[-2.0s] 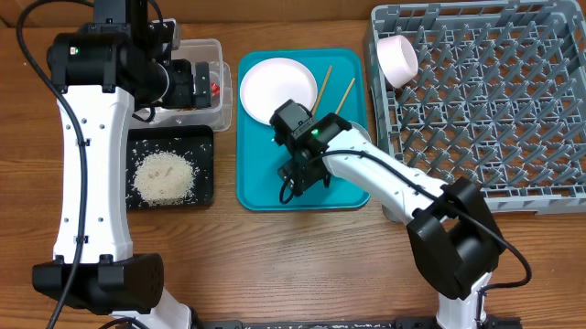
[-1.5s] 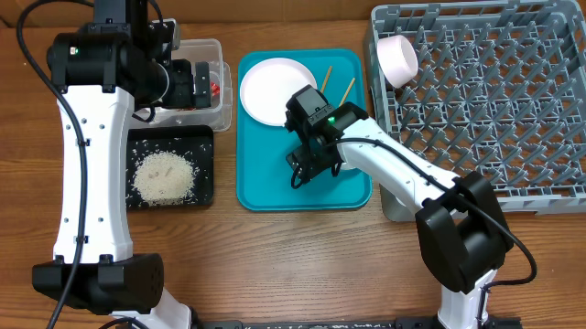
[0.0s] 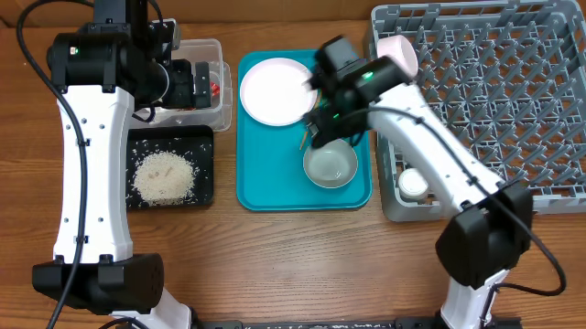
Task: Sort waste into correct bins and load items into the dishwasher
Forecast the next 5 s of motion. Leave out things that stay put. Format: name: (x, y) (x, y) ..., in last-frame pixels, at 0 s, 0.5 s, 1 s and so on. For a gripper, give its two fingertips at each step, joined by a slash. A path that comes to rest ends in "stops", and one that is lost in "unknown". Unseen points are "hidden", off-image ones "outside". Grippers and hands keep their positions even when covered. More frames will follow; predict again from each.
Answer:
grey bowl: (330, 163) (330, 163) (331, 160) (358, 115) (413, 62) (445, 82) (445, 84) (442, 87) (427, 104) (414, 121) (409, 118)
robot's right gripper: (322, 139)/(355, 125) (343, 155)/(368, 148) (358, 164)/(358, 164) (373, 115)/(373, 115) (487, 53)/(487, 53) (465, 87)/(465, 87) (468, 91)/(468, 91) (461, 94)/(461, 94) (437, 105)/(448, 103) (400, 113)/(431, 103) (310, 99)/(356, 90)

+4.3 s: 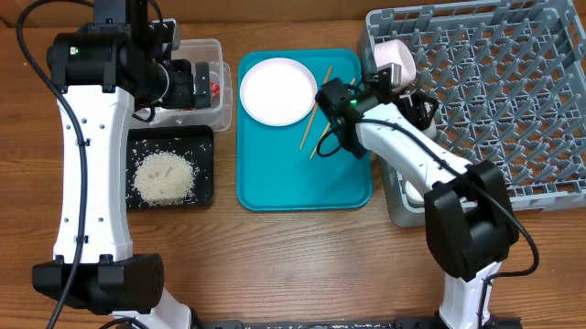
pale pink plate: (277, 91) (277, 91) (277, 91) (277, 91) (277, 91) (265, 104) (311, 72) (424, 6) (436, 27) (448, 48) (448, 47)
robot's right gripper: (412, 114)/(441, 105) (353, 105)/(399, 93) (288, 88)/(322, 88) (290, 114)/(311, 119) (290, 115)/(306, 120) (298, 121)/(298, 121) (356, 56)/(356, 56) outside (501, 9)/(501, 9) (468, 28)/(507, 12) (410, 17)/(463, 4)

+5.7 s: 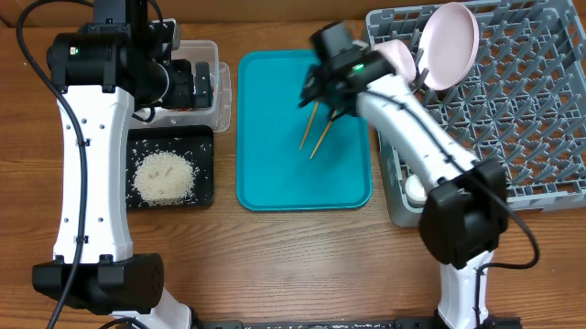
wooden chopstick: (332, 118) (332, 121) (332, 125) (363, 116) (417, 98) (453, 104) (443, 117) (431, 124) stops
robot's right gripper: (311, 93)/(346, 101) (327, 118)/(344, 125) (330, 135)/(331, 135) (333, 144)/(333, 144) (396, 83)/(396, 83) (462, 112)/(462, 112) (448, 133)/(461, 132) (425, 106)/(475, 103) (391, 77)/(422, 77) (299, 95)/(325, 94) (299, 119)/(319, 123)

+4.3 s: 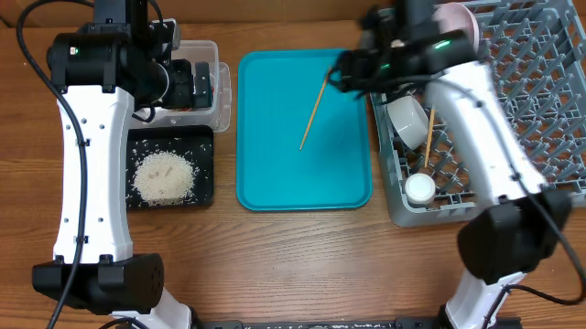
wooden chopstick: (316, 108) (316, 108) (314, 108) (314, 112) (317, 117) (318, 120) (320, 123) (322, 98) (377, 47) (457, 113) (451, 132)
robot's right gripper: (327, 82)/(355, 79) (297, 112)/(319, 115) (304, 126)/(312, 128) (314, 136)/(314, 136) (308, 107)/(326, 106) (305, 131)/(319, 132) (316, 138)/(316, 138) (324, 118)/(324, 118) (396, 90)/(396, 90) (467, 145)/(467, 145) (461, 147)/(492, 143)

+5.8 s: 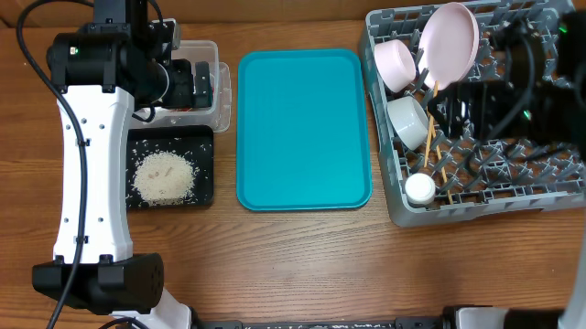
robot's left gripper: (160, 99)/(211, 94) (160, 99)/(211, 94) (160, 99)/(211, 94) (160, 99)/(211, 94) (160, 99)/(211, 94) (160, 99)/(211, 94) (160, 99)/(211, 94) (116, 73)/(178, 69) (148, 139)/(203, 142) (168, 183)/(217, 187) (167, 192)/(216, 195)
robot's right gripper: (440, 118)/(497, 108) (483, 164)/(556, 140) (474, 147)/(551, 124) (431, 185)/(488, 169) (417, 195)/(466, 183) stops

